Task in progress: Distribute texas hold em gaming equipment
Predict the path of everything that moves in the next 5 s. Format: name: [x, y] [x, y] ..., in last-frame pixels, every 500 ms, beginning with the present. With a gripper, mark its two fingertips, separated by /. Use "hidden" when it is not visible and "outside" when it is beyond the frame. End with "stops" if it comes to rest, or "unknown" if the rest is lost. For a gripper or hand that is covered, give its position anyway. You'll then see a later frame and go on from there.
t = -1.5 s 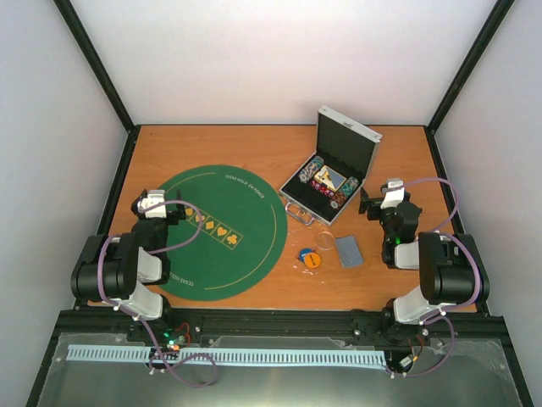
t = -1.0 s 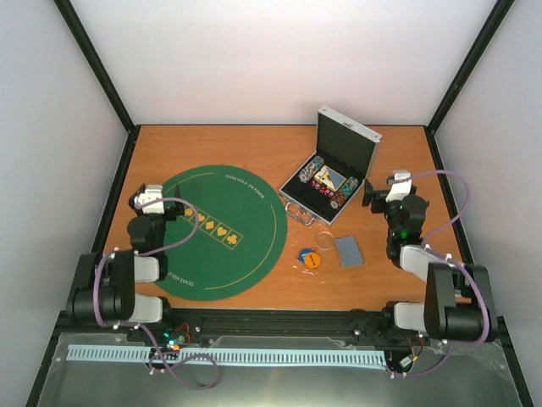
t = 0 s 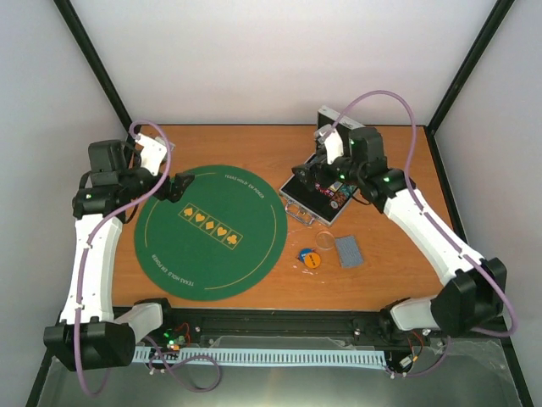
clear round dealer button: [324, 240] [324, 240] [324, 240] [324, 240] [323, 240] [319, 239] [307, 236] [247, 220] [221, 215] [213, 213] [211, 207]
robot's left gripper: [165, 160]/[193, 177] [169, 173]/[196, 188] [174, 182]/[199, 196] [176, 186]/[200, 200] [177, 189]/[201, 202] [177, 189]/[201, 202] [177, 189]/[201, 202] [198, 185]/[209, 193] [211, 196]/[220, 205] [214, 200]/[221, 206] [220, 204]/[221, 205]
robot's right gripper: [293, 170]/[316, 155] [301, 176]/[326, 163] [305, 208]/[331, 197] [311, 243]/[338, 231] [312, 243]/[333, 235] [315, 245]/[331, 238] [300, 236]/[316, 228] [236, 228]/[248, 210] [221, 223]/[233, 203] [217, 219]/[228, 199] [219, 215]/[231, 196]

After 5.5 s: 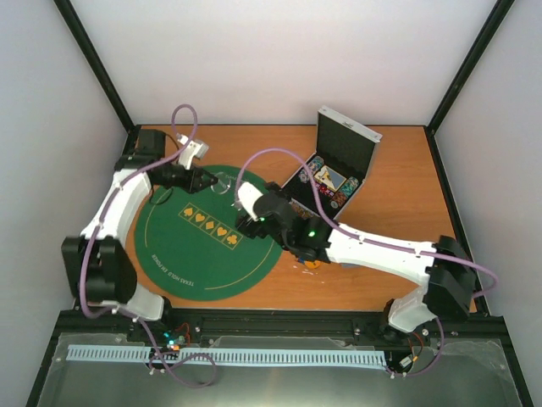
orange big blind button: [312, 260] [312, 260] [312, 260] [312, 260] [312, 260] [312, 260] [313, 260] [313, 265] [312, 275] stops
robot's left gripper: [214, 180]/[216, 180] [219, 186]/[221, 186] [222, 183]/[223, 183] [221, 187]/[222, 187] [213, 190]/[223, 189] [189, 160]/[209, 168] [189, 178]/[209, 187] stops
robot's right gripper: [239, 213]/[264, 185] [268, 208]/[297, 186] [267, 211]/[295, 189] [265, 212]/[293, 190] [267, 214]/[295, 192] [286, 226]/[314, 210] [296, 262]/[322, 248] [303, 264]/[322, 254] [304, 264]/[320, 257] [301, 271]/[323, 261] [303, 283]/[323, 274]

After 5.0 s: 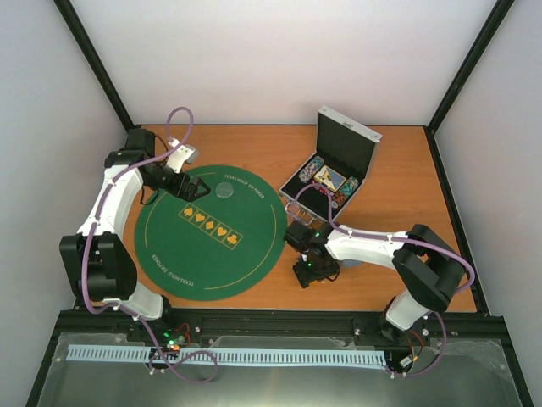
blue small blind button: hidden hidden hidden hidden hidden hidden hidden [229, 190] [218, 197] [217, 199] [191, 189]
robot's left gripper: [189, 180]/[209, 191] [189, 181]/[209, 192] [189, 181]/[209, 192] [189, 181]/[209, 192] [189, 181]/[209, 192] [188, 181]/[208, 193] [188, 181]/[208, 193] [209, 182]/[222, 192] [216, 184]/[222, 190] [220, 191]/[220, 191] [201, 182]/[202, 182]
robot's right gripper: [303, 283]/[323, 274] [305, 281]/[320, 275] [302, 283]/[319, 275] [300, 273]/[321, 262] [299, 267]/[317, 257] [300, 263]/[313, 255] [303, 261]/[316, 253] [246, 212]/[258, 198] [215, 202]/[226, 187] [217, 201]/[227, 185] [224, 208]/[248, 179]

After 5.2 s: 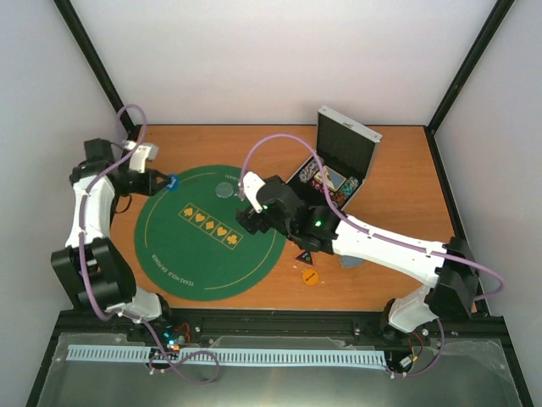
blue small blind button: [171, 181] [158, 200] [158, 213] [162, 221] [158, 225] stops
robot's left gripper: [168, 180]/[169, 180] [147, 197]/[148, 197] [155, 216]/[155, 216] [156, 221]/[157, 221] [151, 227]/[153, 226] [134, 231]/[148, 225] [137, 222]/[159, 219] [132, 222]/[160, 220] [138, 224]/[165, 223] stops
robot's right gripper: [239, 209]/[265, 182] [273, 209]/[301, 187] [278, 212]/[306, 192] [278, 215]/[306, 194] [279, 215]/[306, 194] [281, 219]/[308, 198] [287, 240]/[315, 223] [299, 275]/[327, 261] [300, 281]/[323, 270] [300, 284]/[318, 275] [300, 284]/[313, 277]

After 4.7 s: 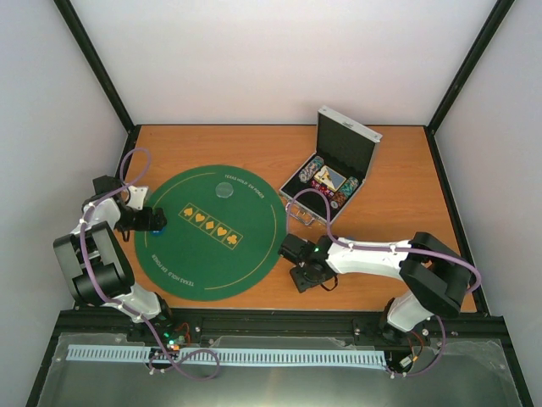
robot's right gripper: [299, 284]/[315, 276] [300, 285]/[313, 278] [263, 268]/[275, 260] [244, 276]/[258, 262] [244, 253]/[267, 229] [318, 230]/[349, 219] [312, 212]/[341, 199] [292, 173]/[308, 162] [298, 178]/[311, 168] stops

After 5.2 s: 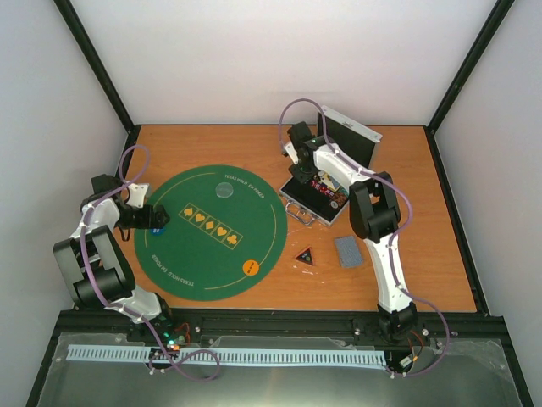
robot's left gripper: [142, 220]/[168, 219] [142, 220]/[168, 219] [142, 221]/[169, 220] [143, 217]/[169, 216] [148, 154]/[173, 164] [246, 165]/[254, 199] [257, 175]/[262, 201] [261, 174]/[265, 197] [263, 177]/[265, 191] stops
robot's right gripper: [297, 179]/[307, 171] [297, 185]/[308, 174] [299, 181]/[305, 175] [300, 179]/[307, 174] [284, 166]/[292, 164] [261, 189]/[268, 190] [259, 183]/[264, 185] stops

